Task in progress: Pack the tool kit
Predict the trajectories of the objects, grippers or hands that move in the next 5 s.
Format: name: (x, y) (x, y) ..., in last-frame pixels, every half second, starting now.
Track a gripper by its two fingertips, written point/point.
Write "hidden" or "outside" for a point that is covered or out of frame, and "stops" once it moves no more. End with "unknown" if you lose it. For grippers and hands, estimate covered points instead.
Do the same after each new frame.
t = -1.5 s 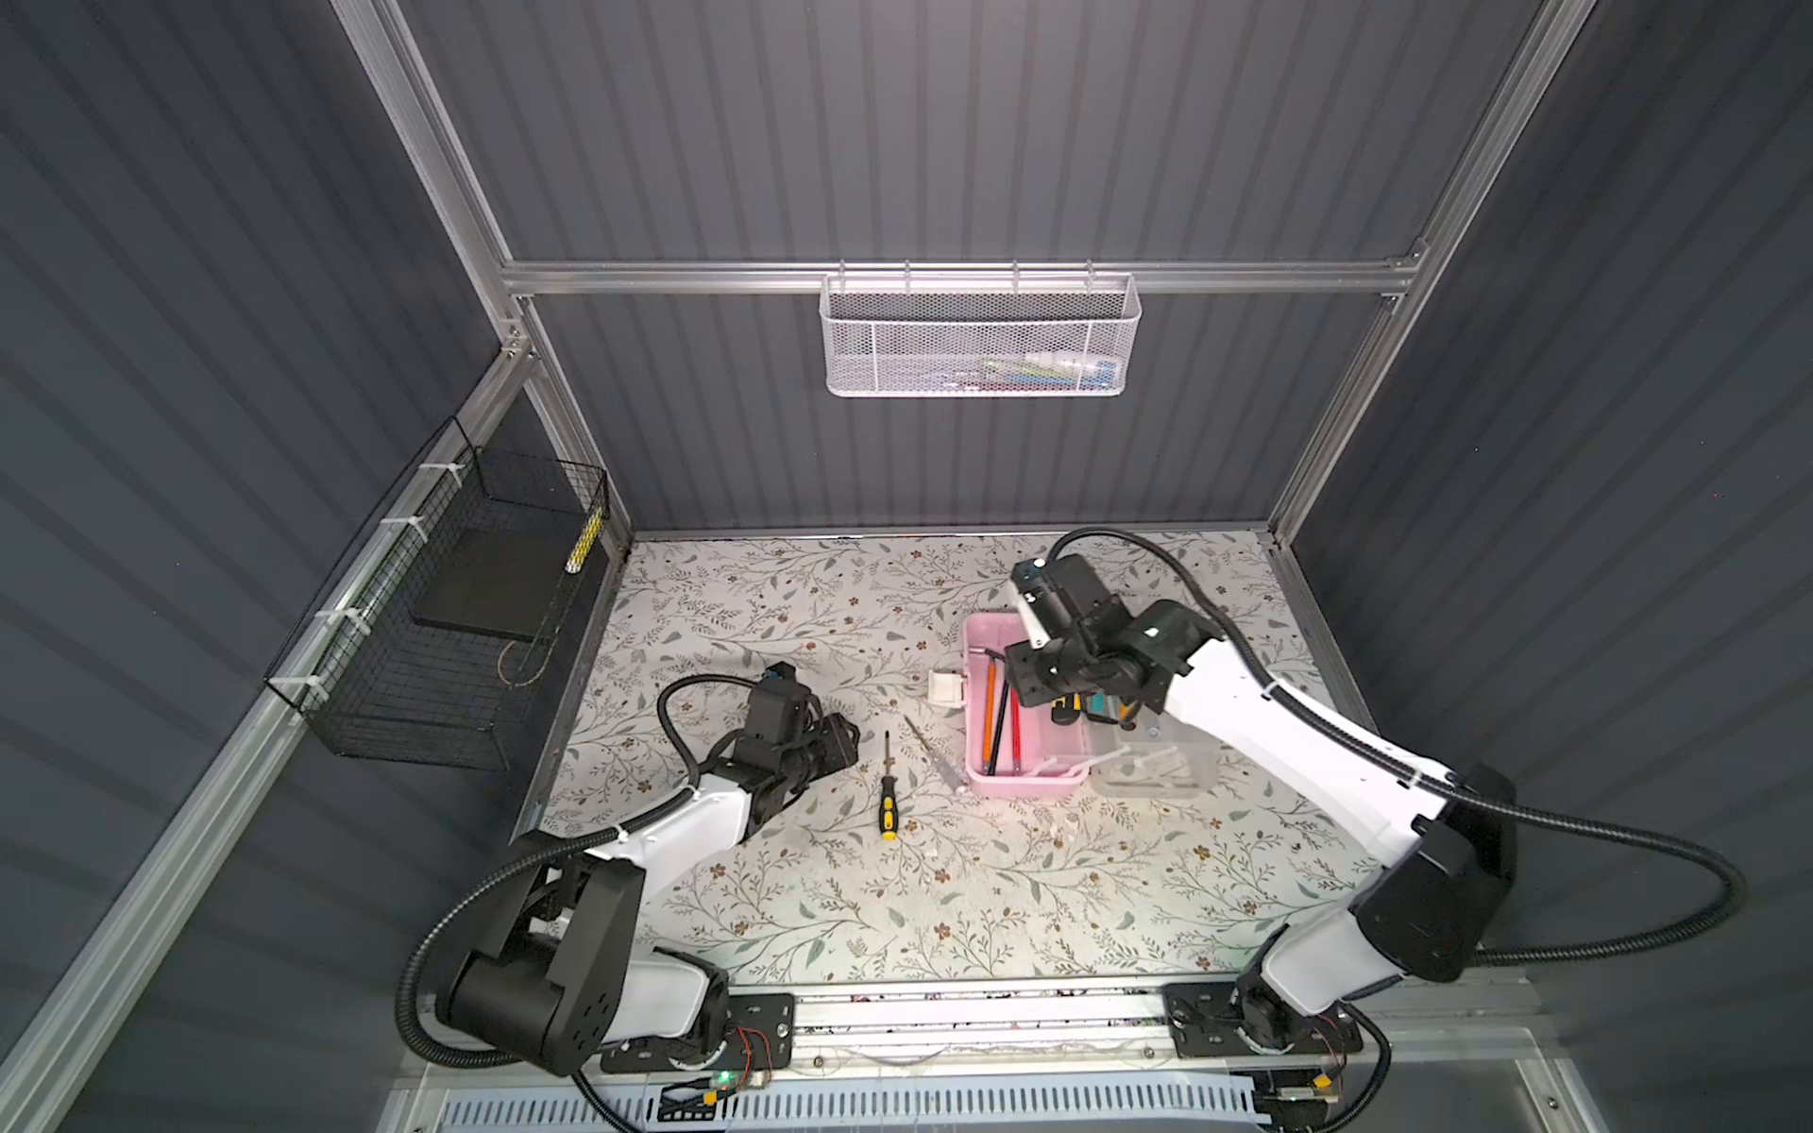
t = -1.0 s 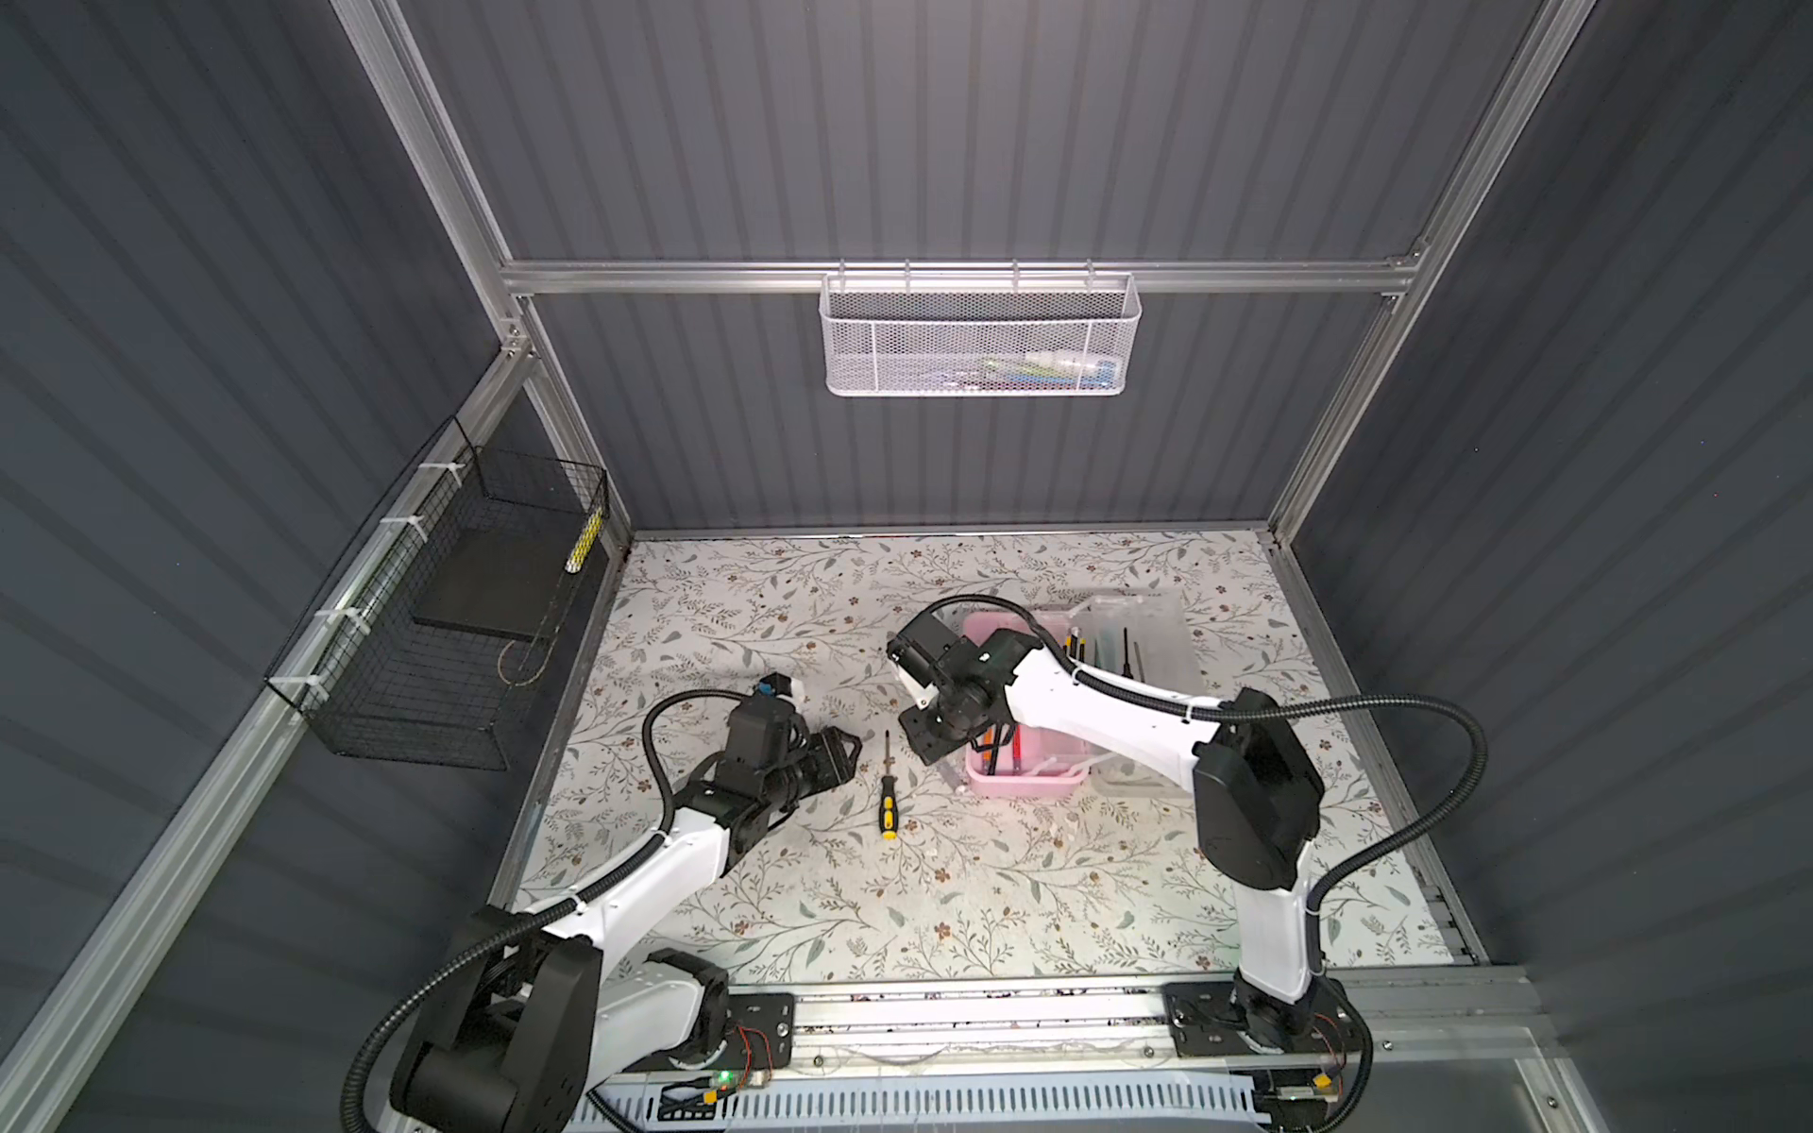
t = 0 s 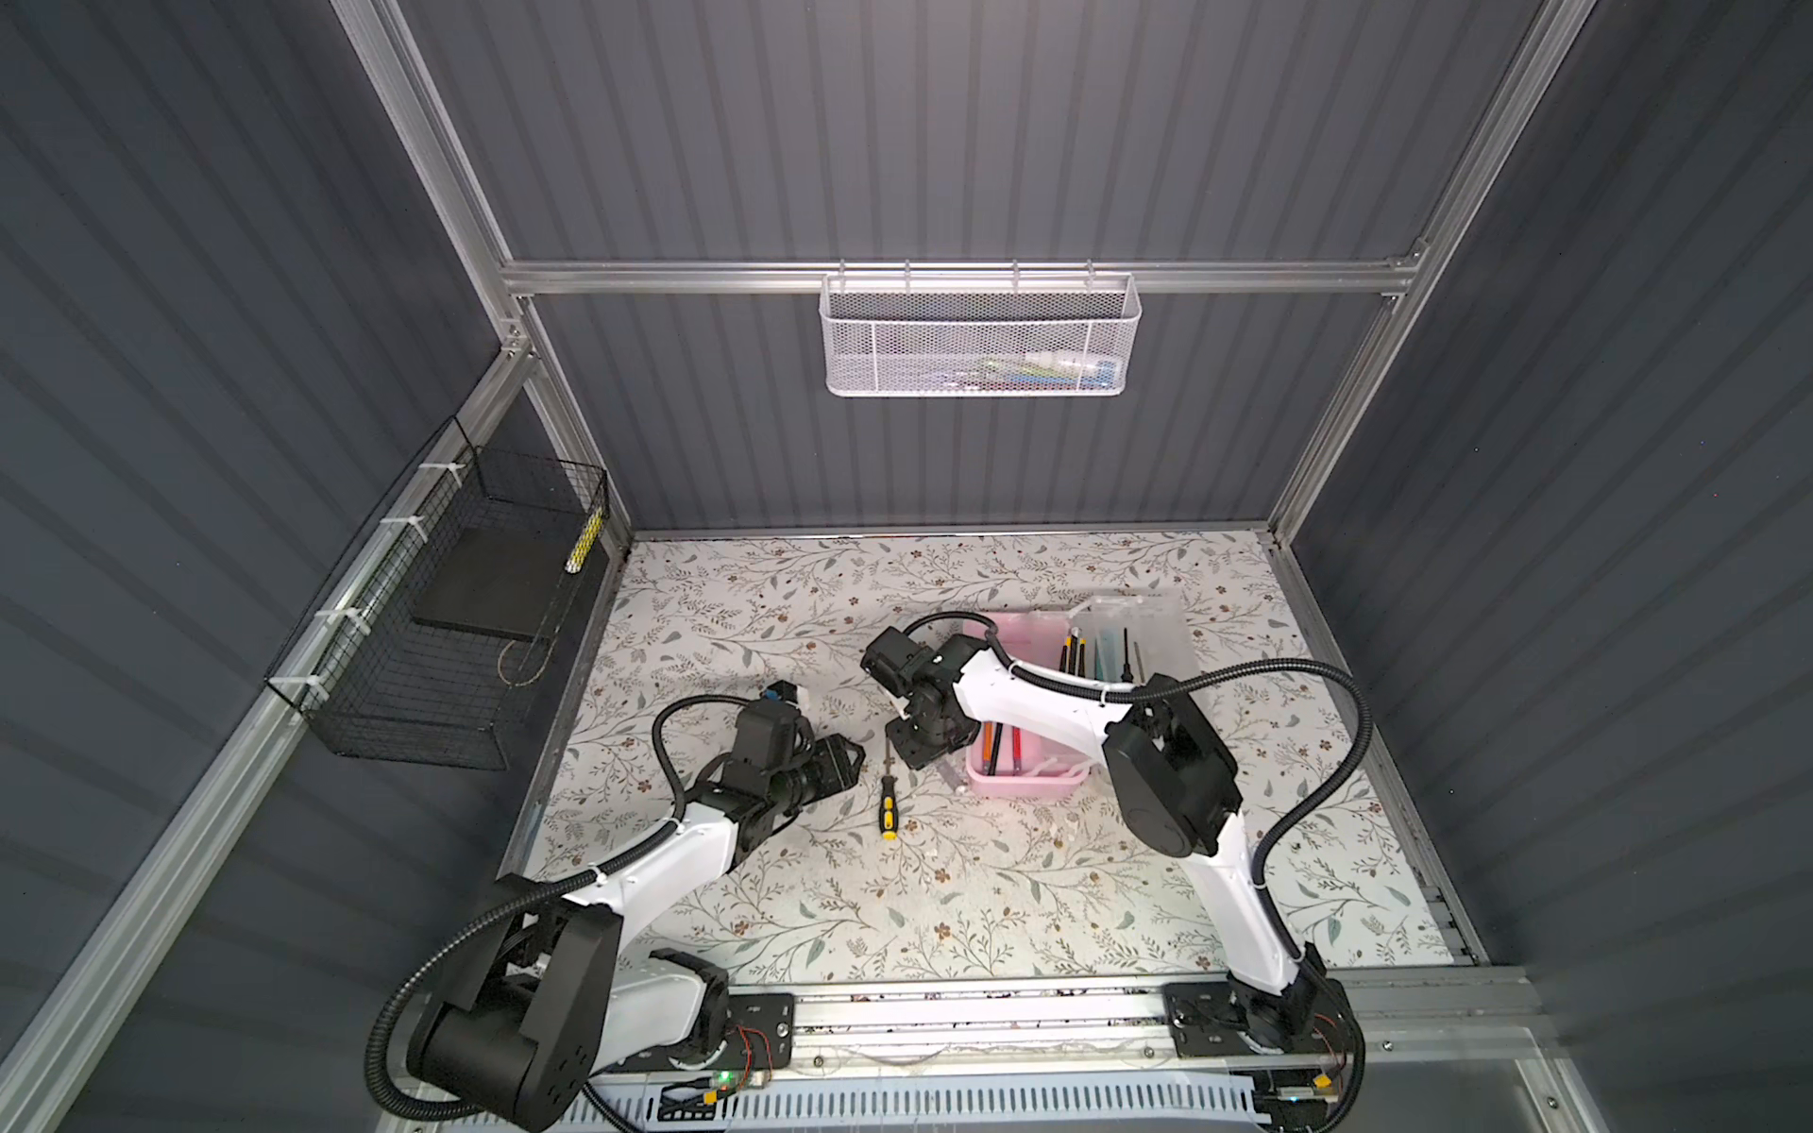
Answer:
clear-handled screwdriver: (935, 753) (935, 753) (935, 753) (935, 753) hidden hidden hidden (1170, 697) (1161, 695) (1154, 690) (1151, 684)
right gripper: (895, 748)/(921, 768) (898, 753)/(919, 770) (901, 759)/(918, 773) (900, 758)/(914, 770) (895, 751)/(909, 765) (1035, 686)/(1045, 700) (1149, 668)/(1156, 683) (1157, 674)/(1163, 688) (1140, 667)/(1149, 687) (1047, 693)/(1063, 716) (904, 743)/(928, 766)

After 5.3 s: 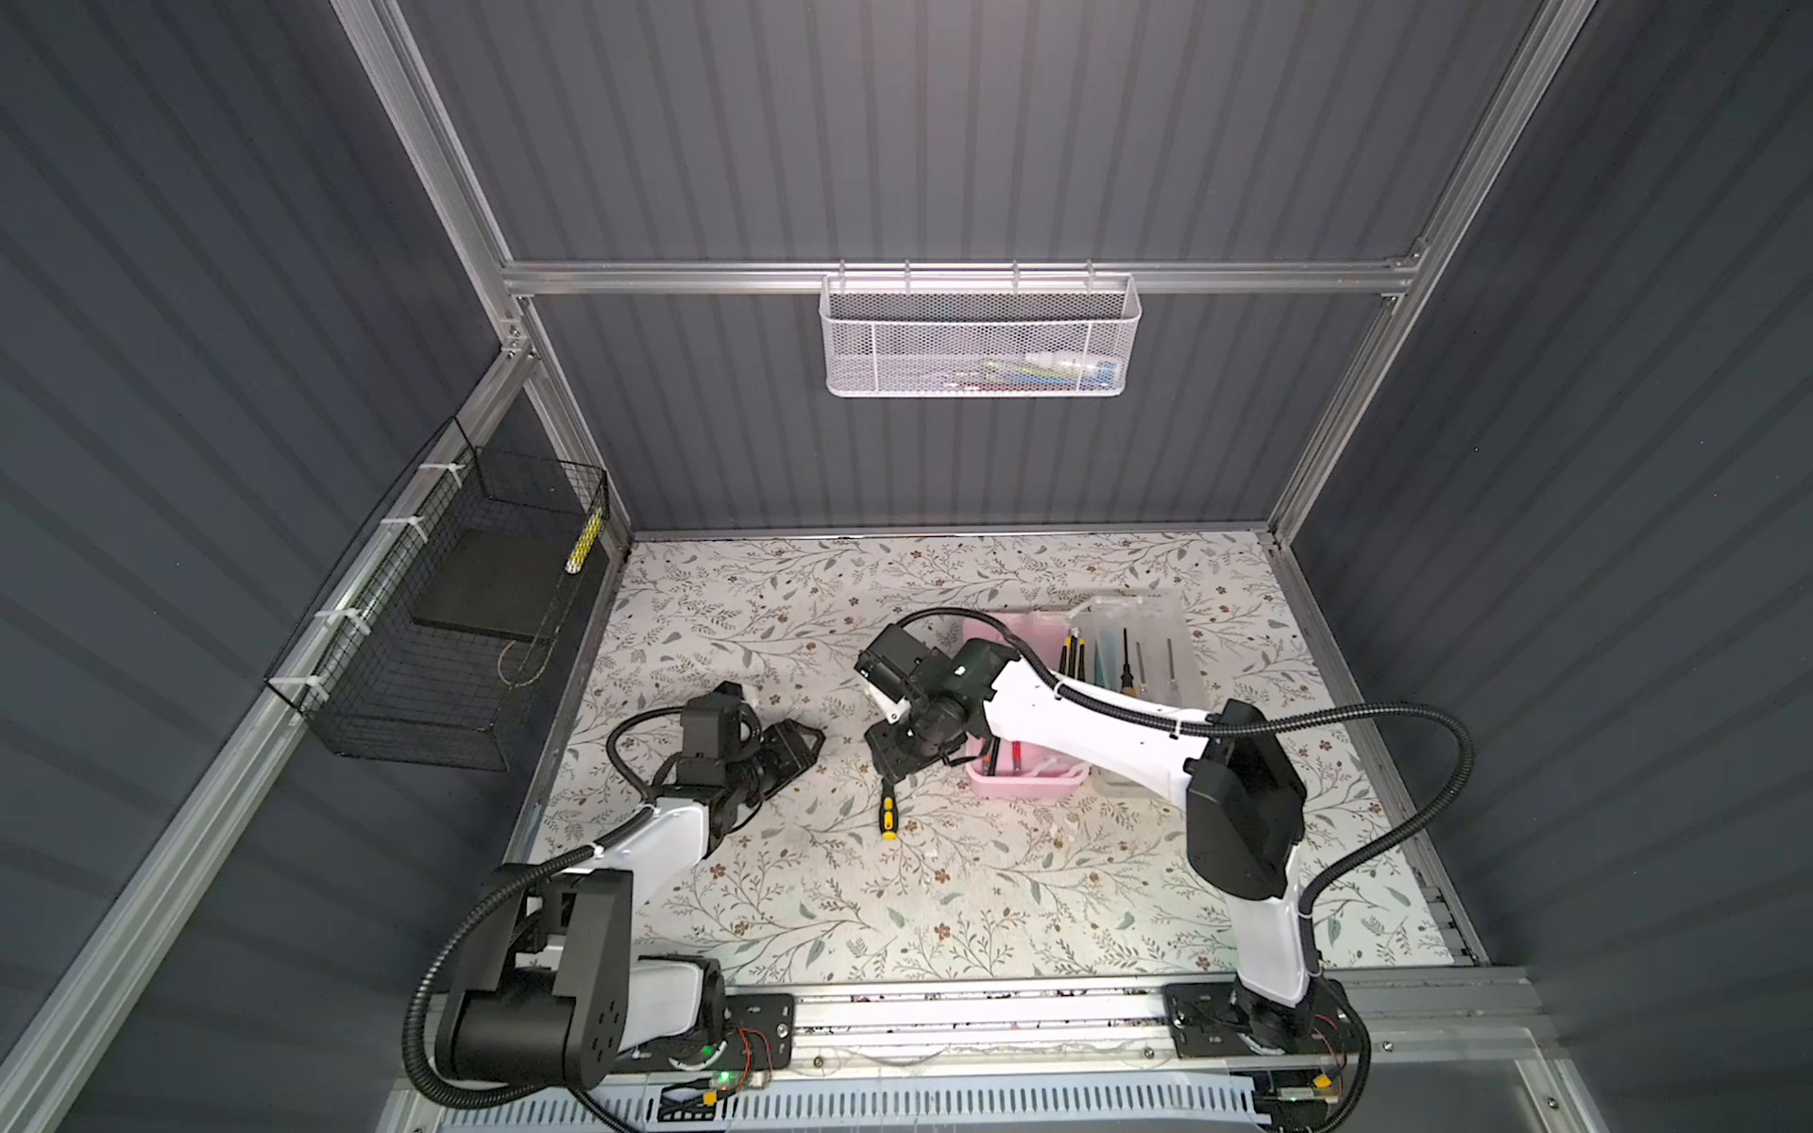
black and yellow screwdriver: (887, 790) (887, 790) (887, 790) (884, 793) (886, 793) (901, 781) (1053, 722) (1171, 690) stops
left gripper: (824, 731)/(813, 756) (827, 734)/(816, 756) (827, 736)/(816, 759) (827, 736)/(816, 759) (827, 736)/(816, 759) (825, 732)/(813, 757) (860, 714)/(850, 738) (886, 701)/(877, 723) (889, 697)/(880, 720) stops
right gripper: (873, 759)/(898, 782) (867, 779)/(895, 796) (861, 787)/(892, 804) (871, 797)/(892, 809) (877, 801)/(895, 808) (893, 792)/(910, 797) (1041, 733)/(1060, 737) (1159, 702)/(1178, 704) (1158, 698)/(1178, 701) (1165, 695)/(1185, 697) (1169, 698)/(1193, 701)

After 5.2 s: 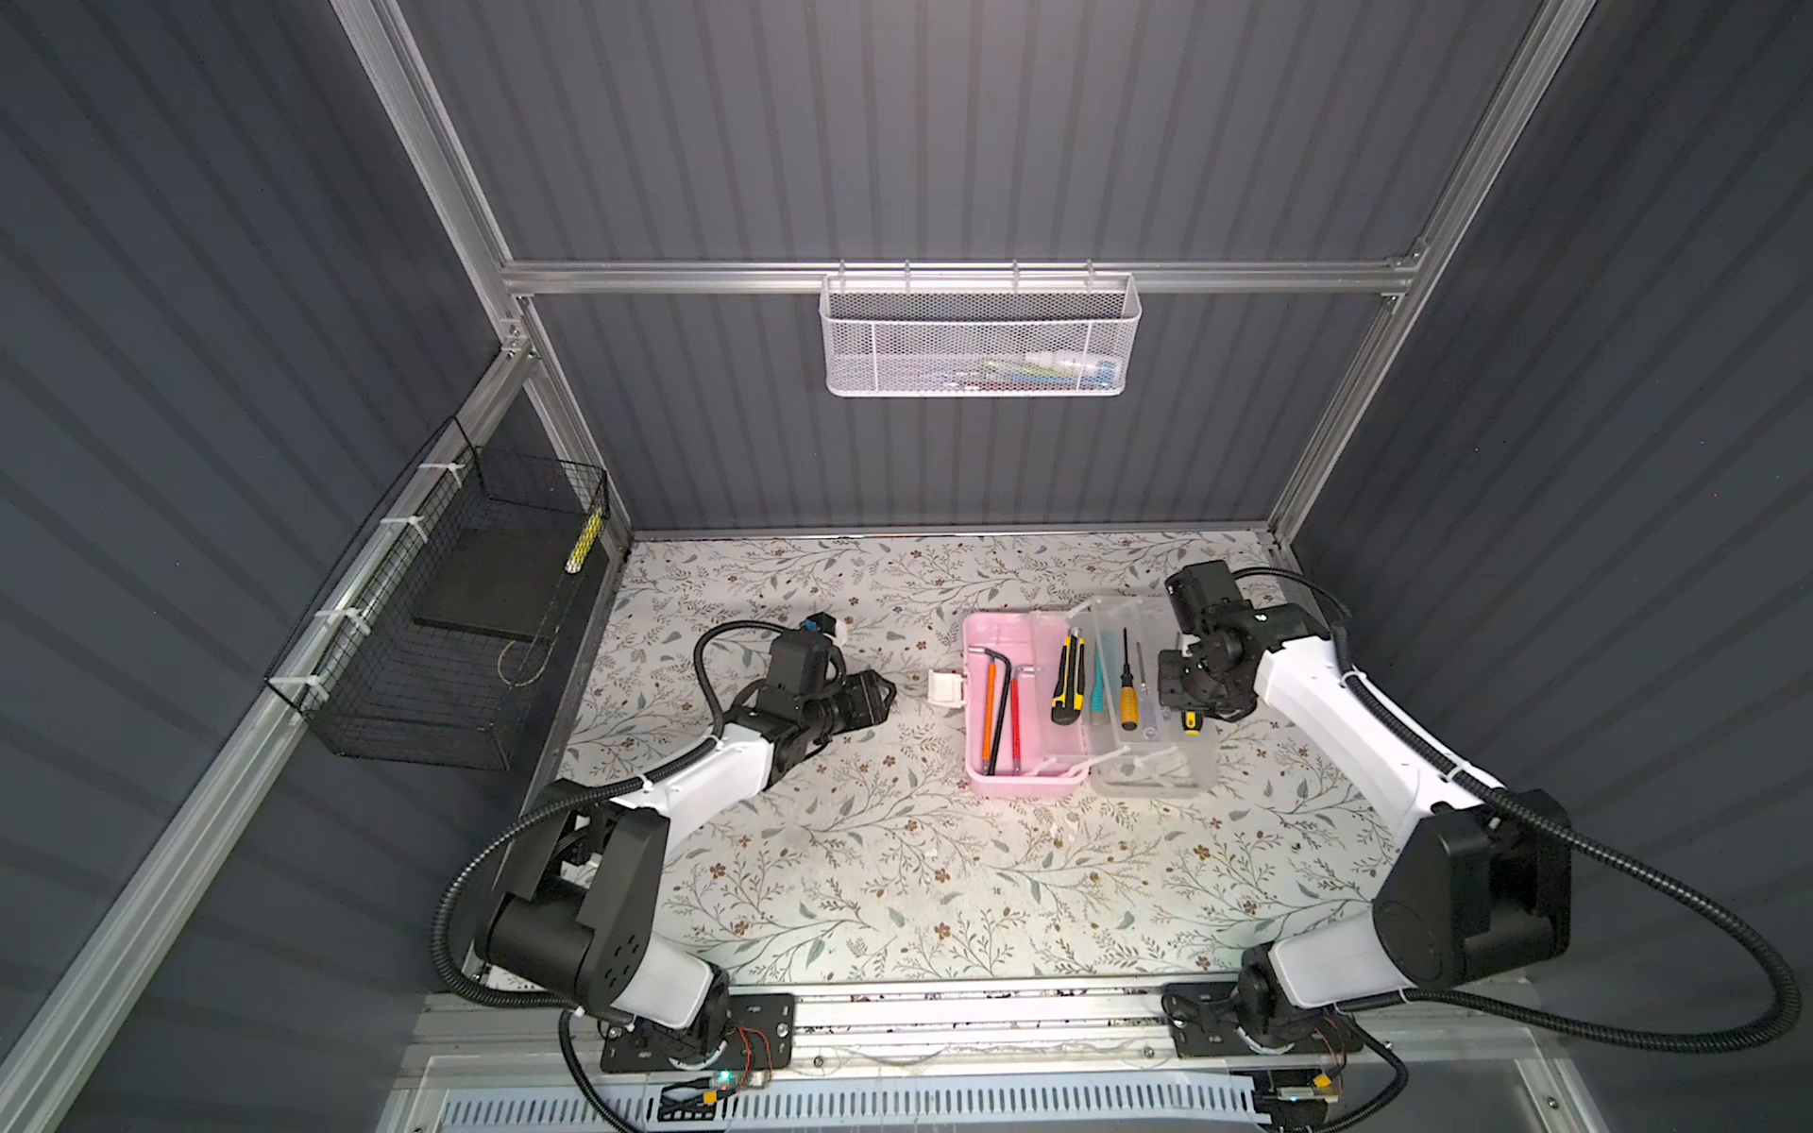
clear-handled screwdriver: (1150, 683) (1150, 683) (1150, 683) (1150, 683) (1150, 683) (1107, 708) (1093, 677) (1091, 671) (1090, 668) (1088, 660) (1068, 660)
black and yellow screwdriver: (1184, 688) (1187, 691) (1187, 691) (1187, 691) (1187, 694) (1152, 723) (1136, 683) (1133, 677) (1132, 673) (1128, 663) (1110, 662)
pink toolbox with clear lid: (1085, 700) (1085, 700) (1085, 700) (1085, 700) (1085, 700) (1045, 716) (1034, 691) (1031, 688) (1031, 685) stops
left gripper: (895, 685)/(887, 705) (924, 626)/(918, 649) (986, 615)/(980, 634) (977, 626)/(972, 643) (980, 629)/(969, 646) (965, 633)/(951, 647) (941, 626)/(926, 643) stops
right gripper: (1170, 700)/(1195, 702) (1173, 680)/(1198, 697) (1184, 680)/(1198, 705) (1207, 688)/(1215, 717) (1244, 731)/(1249, 756) (1191, 760)/(1205, 782) (1164, 762)/(1178, 782) (1156, 742)/(1170, 759) (1138, 749)/(1151, 766) (1149, 737)/(1161, 754) (1129, 718)/(1141, 738)

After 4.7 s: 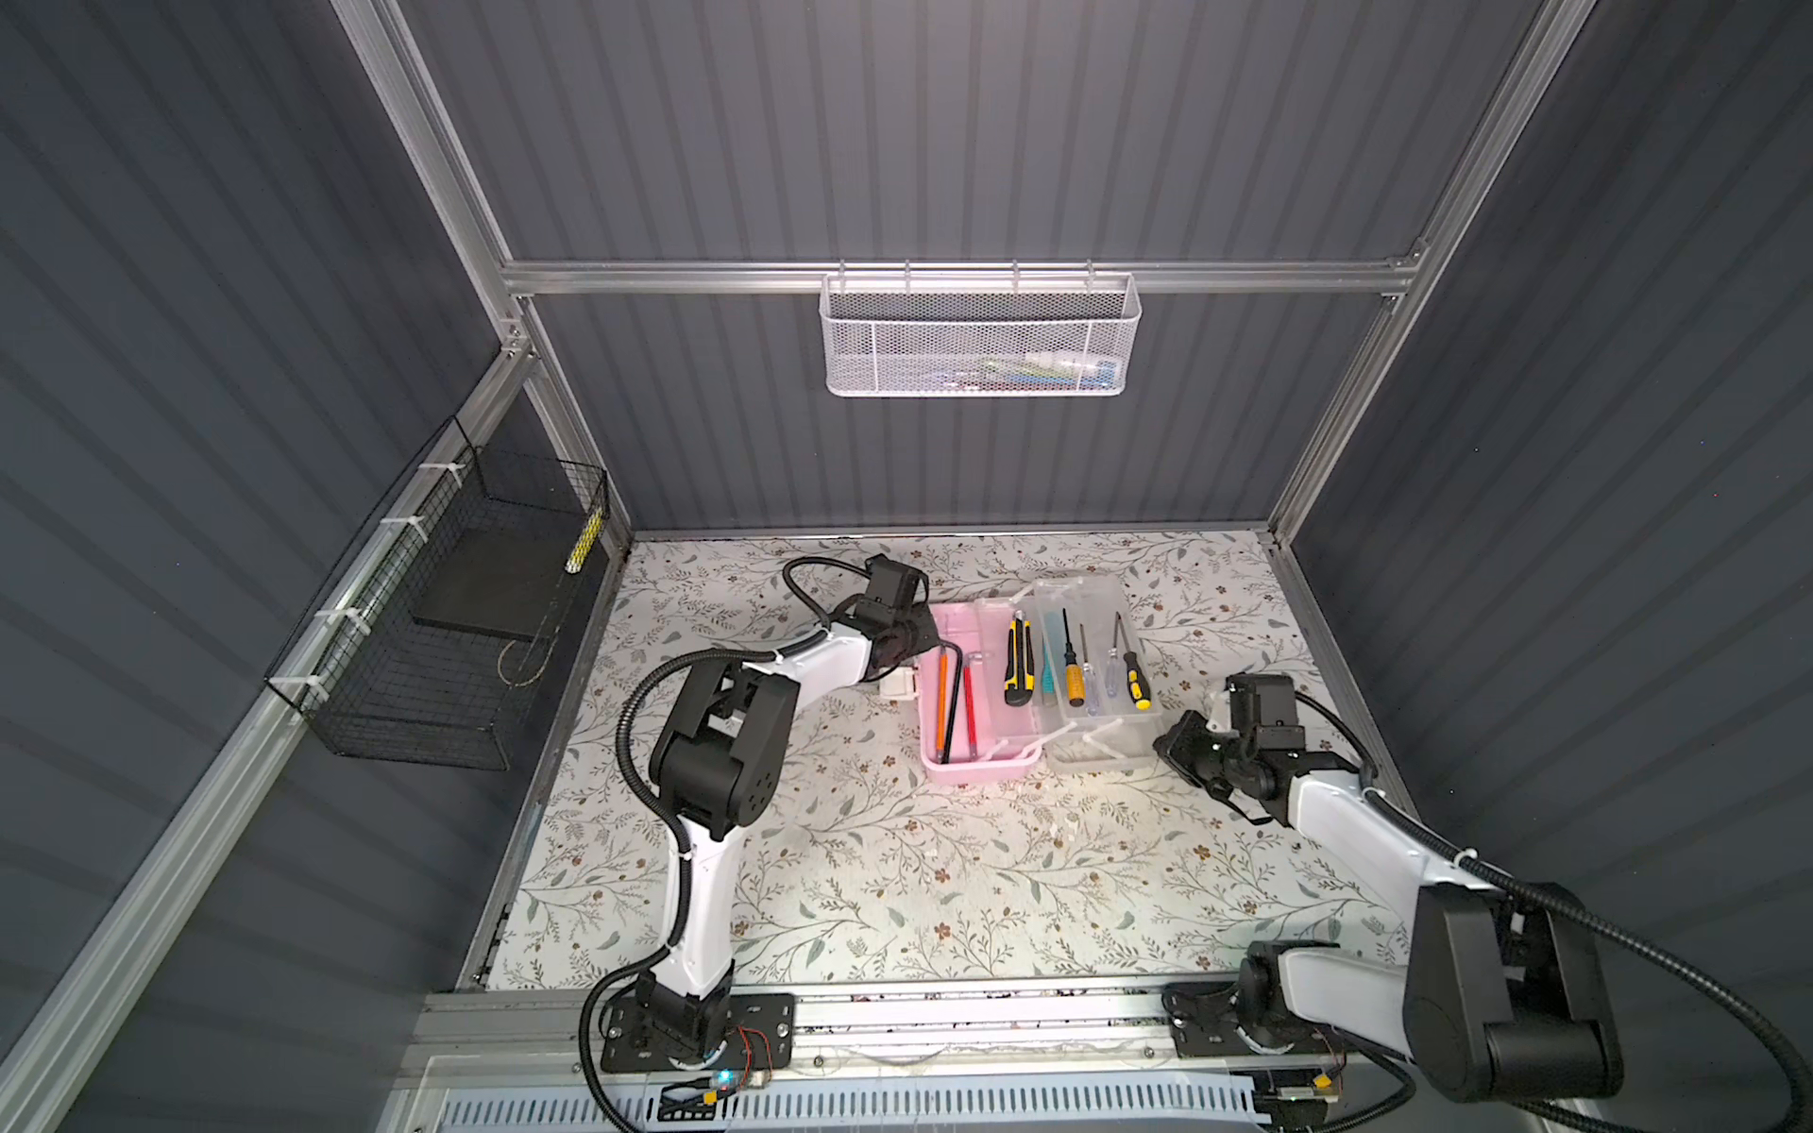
clear-handled screwdriver: (1091, 666) (1053, 656) (1023, 649) hidden hidden hidden hidden hidden hidden hidden hidden
black and yellow screwdriver: (1133, 668) (1094, 657) (1062, 649) hidden hidden hidden hidden hidden hidden hidden hidden
pink toolbox with clear lid: (1031, 683) (1020, 668) (1008, 657) (997, 660) (999, 671) stops
left gripper: (935, 626)/(921, 643) (936, 628)/(922, 645) (938, 629)/(924, 646) (938, 629)/(924, 646) (941, 629)/(926, 646) (933, 623)/(923, 642) (924, 641)/(915, 659) (914, 659)/(908, 676) (914, 671)/(906, 687) stops
right gripper: (1153, 742)/(1167, 759) (1114, 701)/(1123, 724) (1071, 669)/(1077, 698) (1020, 670)/(1028, 702) (1004, 661)/(1010, 695) (1010, 648)/(1021, 684) (998, 661)/(1009, 691) (985, 674)/(997, 698) stops

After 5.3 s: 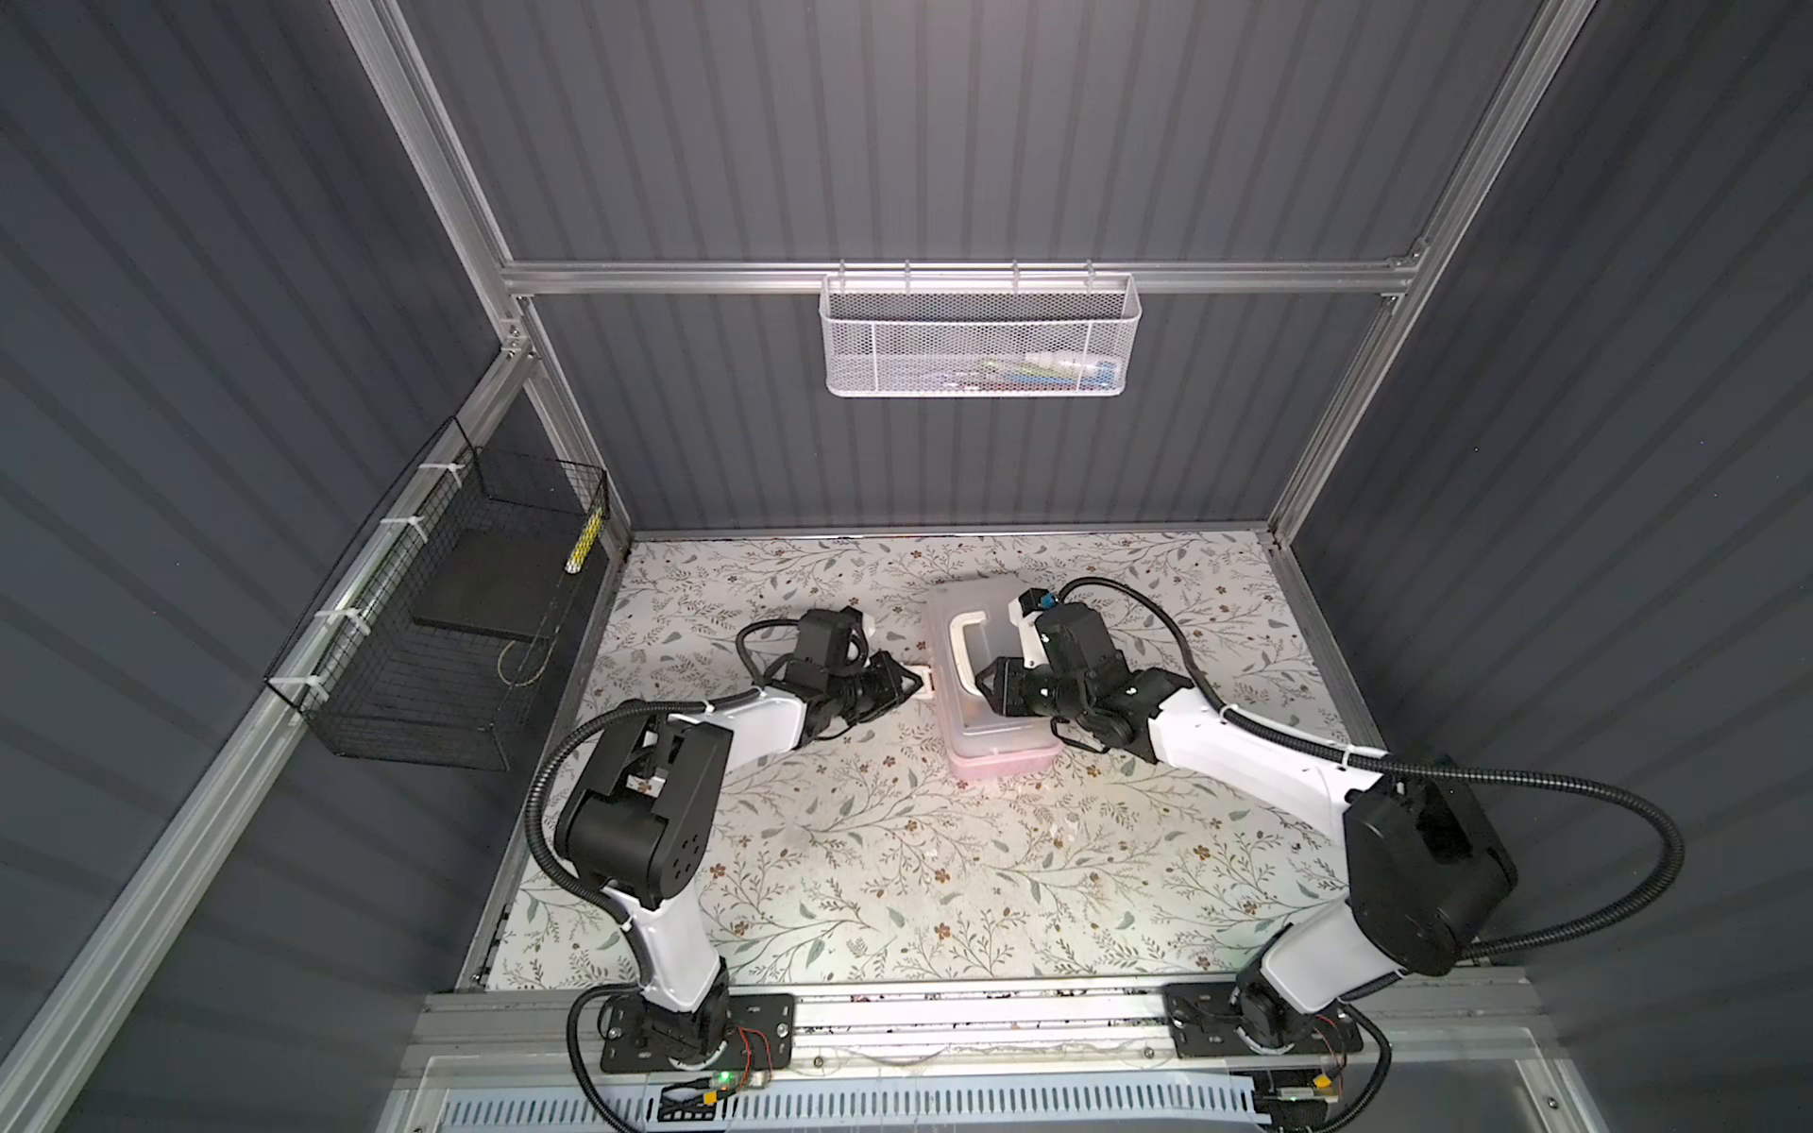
left gripper: (924, 677)/(915, 688) (929, 671)/(921, 683) (929, 658)/(921, 671) (927, 660)/(921, 672) (930, 663)/(924, 675) (932, 666)/(924, 677) (933, 666)/(927, 678) (940, 668)/(931, 680) (949, 668)/(941, 680) (931, 641)/(928, 664) (880, 630)/(886, 665)
right gripper: (977, 677)/(992, 700) (977, 677)/(992, 700) (977, 674)/(991, 697) (974, 674)/(988, 696) (969, 671)/(983, 694) (968, 671)/(982, 694) (966, 671)/(980, 694) (966, 670)/(981, 693) (969, 666)/(983, 688) (1016, 642)/(1030, 670) (1095, 639)/(1097, 675)

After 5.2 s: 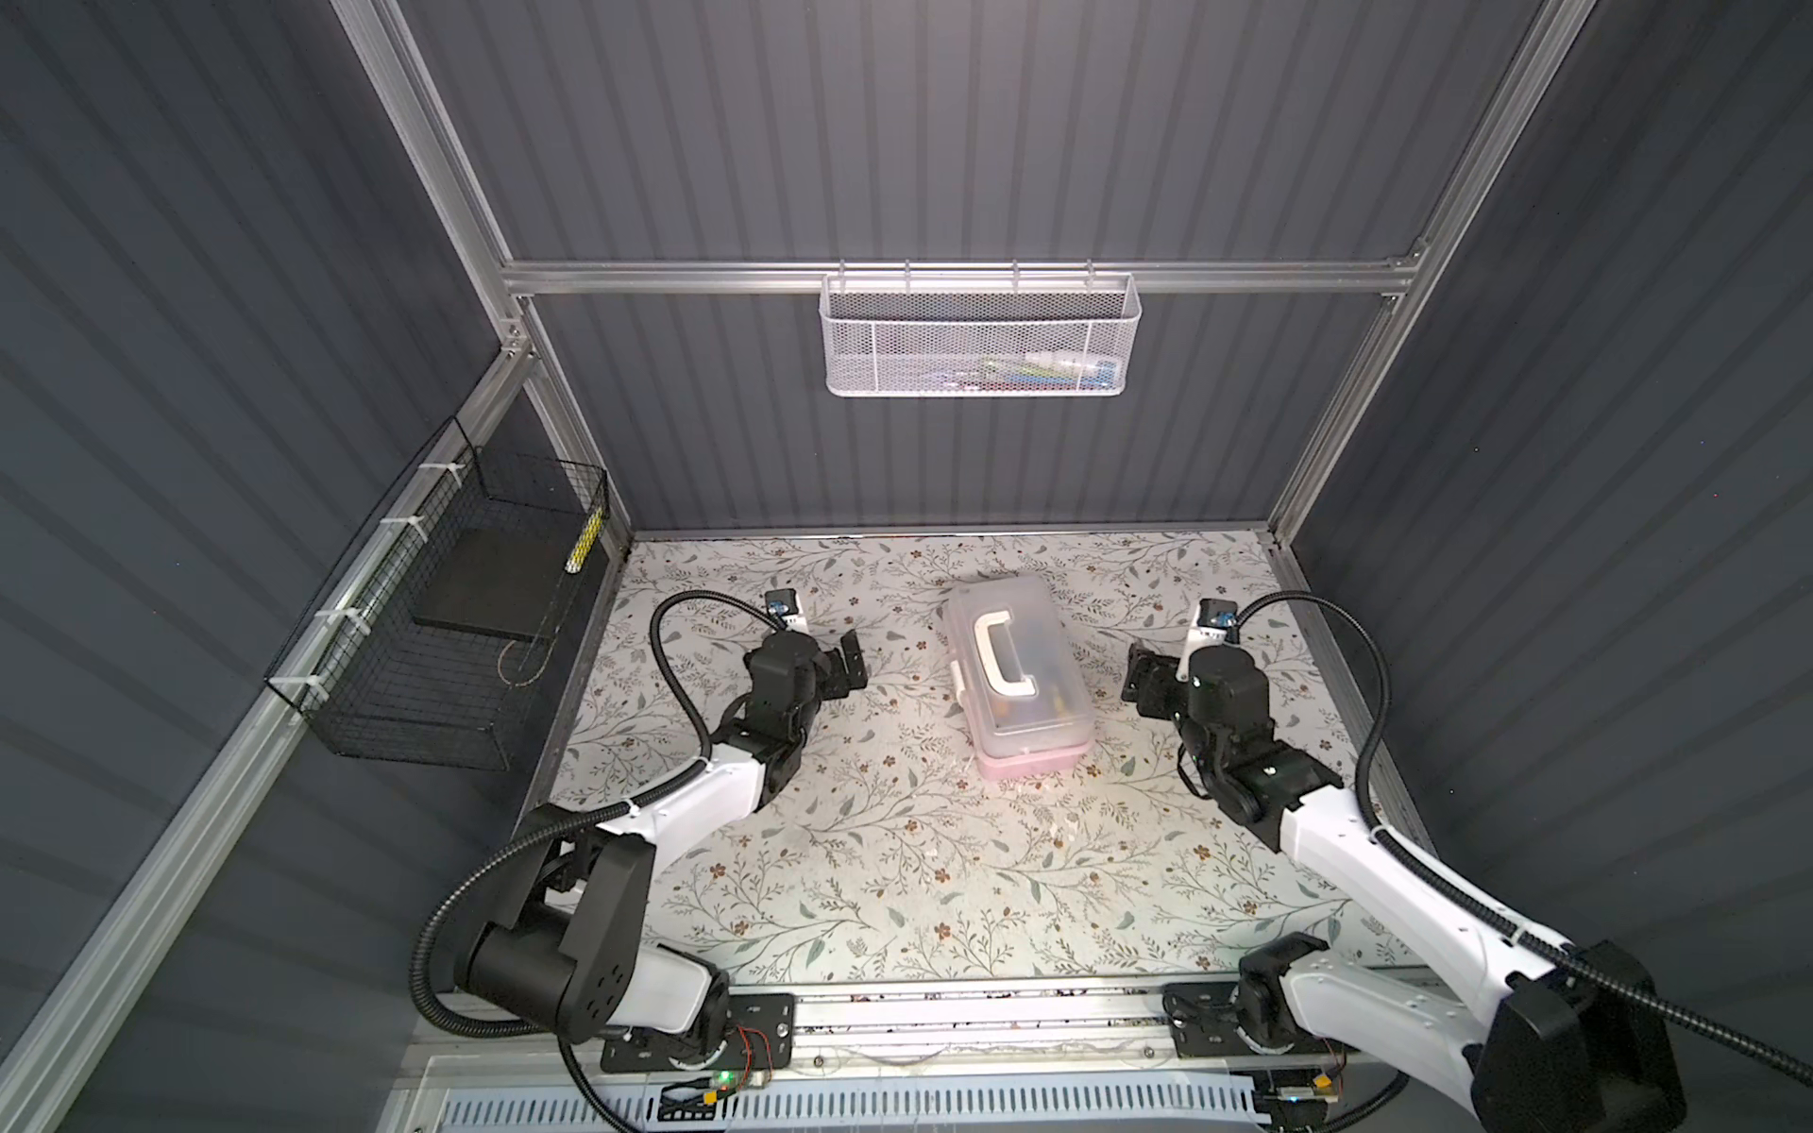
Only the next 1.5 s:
left gripper: (856, 634)/(864, 674) (787, 673)/(716, 700) (766, 695)/(671, 713) (771, 689)/(678, 705)
right gripper: (1130, 651)/(1125, 691) (1114, 651)/(1108, 691) (1155, 645)/(1146, 684) (1190, 676)/(1179, 714)

